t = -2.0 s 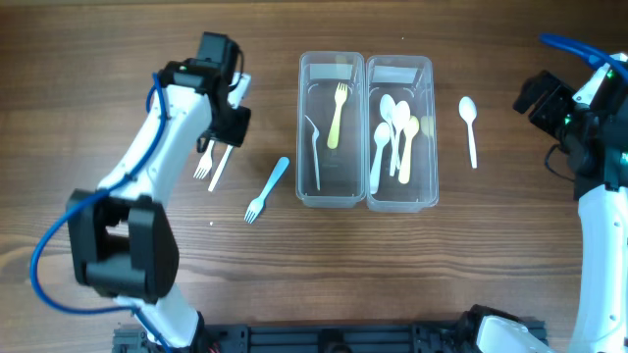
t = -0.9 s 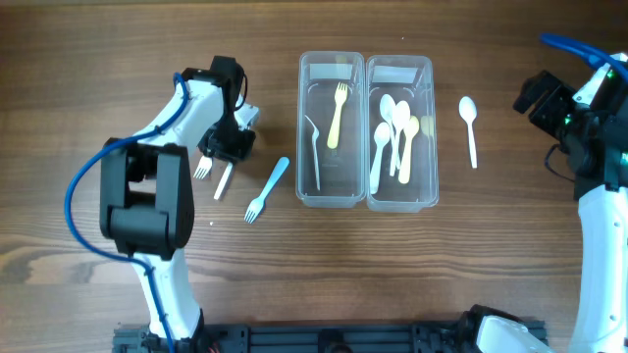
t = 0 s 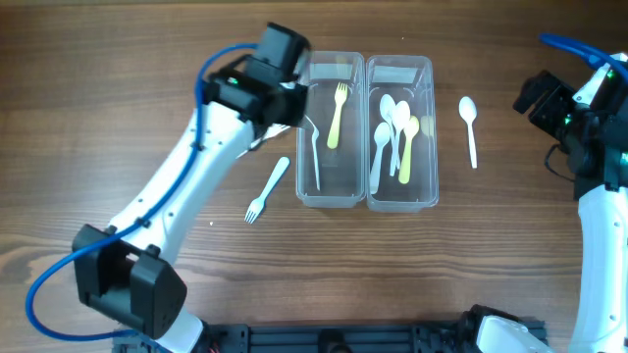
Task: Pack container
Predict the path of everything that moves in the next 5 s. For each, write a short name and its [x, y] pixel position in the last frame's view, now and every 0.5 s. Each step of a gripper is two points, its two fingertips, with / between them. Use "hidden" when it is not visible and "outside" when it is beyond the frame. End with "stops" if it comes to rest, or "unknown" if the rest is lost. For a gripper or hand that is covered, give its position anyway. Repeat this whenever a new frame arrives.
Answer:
white plastic fork: [259, 141] [259, 141] [259, 141] [259, 141] [259, 141] [263, 124] [270, 99] [295, 106] [323, 138] [339, 157] [339, 157]
robot's left gripper: [277, 98]/[290, 101] [260, 146]/[268, 153] [258, 133]/[268, 144] [256, 123]/[267, 138] [252, 126]/[263, 141] [258, 139]/[262, 145] [249, 115]/[250, 115] [333, 121]/[334, 121] [305, 112]/[353, 119] [176, 133]/[214, 137] [198, 144]/[222, 152]

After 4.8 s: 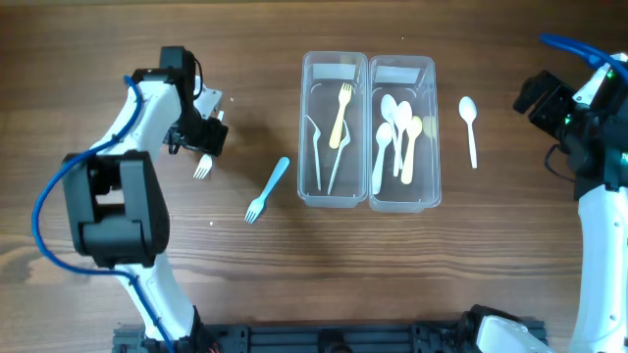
white plastic fork: [210, 146] [210, 146] [229, 156] [311, 150] [351, 153] stops
light blue plastic fork: [267, 190] [267, 190] [267, 190] [267, 190] [267, 190] [267, 190] [267, 190] [267, 190] [263, 188] [251, 185] [260, 162]
robot's left gripper: [189, 140]/[220, 149] [204, 144]/[217, 148] [231, 155]/[231, 155] [327, 117]/[328, 118] [312, 124]/[341, 128] [252, 142]/[273, 154] [248, 183]/[269, 193] [257, 181]/[277, 192] [263, 181]/[275, 190] [241, 175]/[243, 176] [252, 167]/[253, 168]

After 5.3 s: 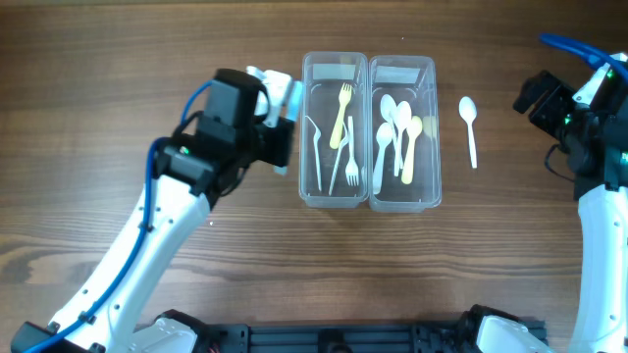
light blue plastic fork: [289, 127] [308, 143] [323, 155] stops
robot's left gripper: [288, 127]/[289, 128] [334, 130]/[345, 132] [243, 103]/[291, 102] [149, 117]/[198, 98] stops
robot's right gripper: [527, 84]/[573, 112] [527, 84]/[573, 113] [527, 84]/[573, 113] [530, 77]/[576, 106] [527, 66]/[592, 65] [506, 84]/[556, 88] [507, 75]/[555, 80] [484, 144]/[555, 123] [417, 203]/[464, 179] [414, 207]/[462, 179] [422, 202]/[473, 183]

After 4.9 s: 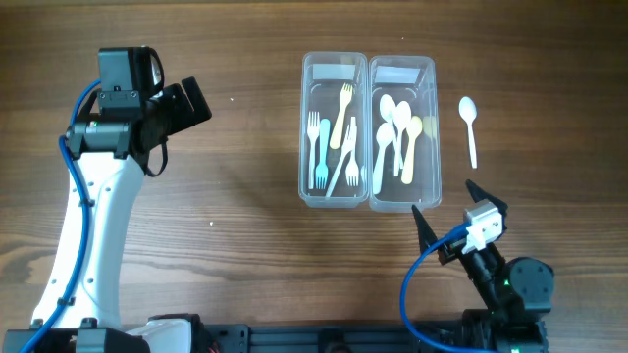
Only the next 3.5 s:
robot's left gripper: [149, 117]/[198, 98] [149, 117]/[198, 98] [149, 117]/[198, 98] [145, 138]/[197, 120] [141, 206]/[191, 191] [160, 212]/[204, 200] [166, 225]/[209, 211] [166, 226]/[210, 212]
robot's right gripper: [415, 205]/[465, 182] [437, 194]/[491, 184] stops

